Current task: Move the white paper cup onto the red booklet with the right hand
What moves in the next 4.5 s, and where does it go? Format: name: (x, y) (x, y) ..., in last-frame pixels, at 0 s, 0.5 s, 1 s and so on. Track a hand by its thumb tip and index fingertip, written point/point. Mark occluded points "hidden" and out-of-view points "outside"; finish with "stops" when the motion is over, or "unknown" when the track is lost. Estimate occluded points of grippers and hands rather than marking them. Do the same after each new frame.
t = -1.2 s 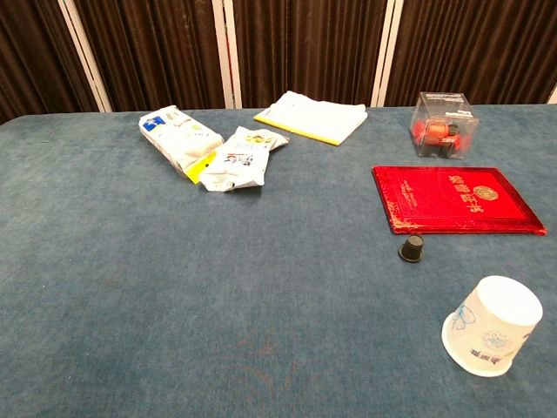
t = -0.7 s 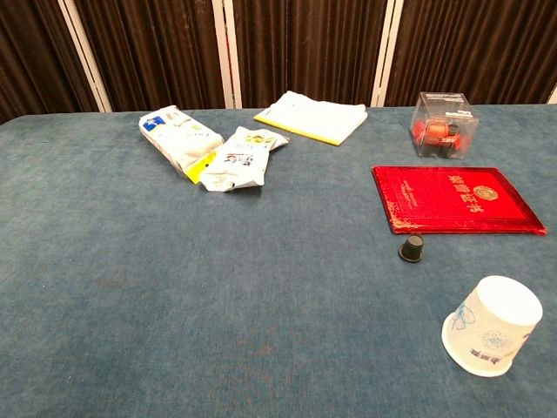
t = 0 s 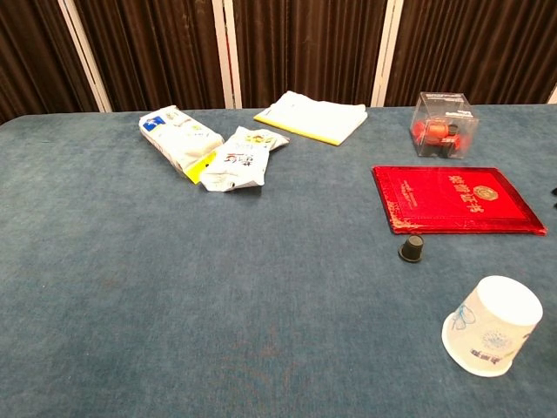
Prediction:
white paper cup: (492, 326) (492, 326) (503, 335) (504, 334) (475, 255) (454, 219) (444, 226) (426, 230) stops
right five-fingered robot hand: (555, 292)/(554, 206) (555, 328)/(493, 245) (550, 341)/(488, 286) (544, 336)/(488, 290) (512, 256)/(468, 212) (487, 219)/(452, 178) (473, 227)/(443, 187) (469, 234)/(428, 176) (540, 214)/(484, 152) outside

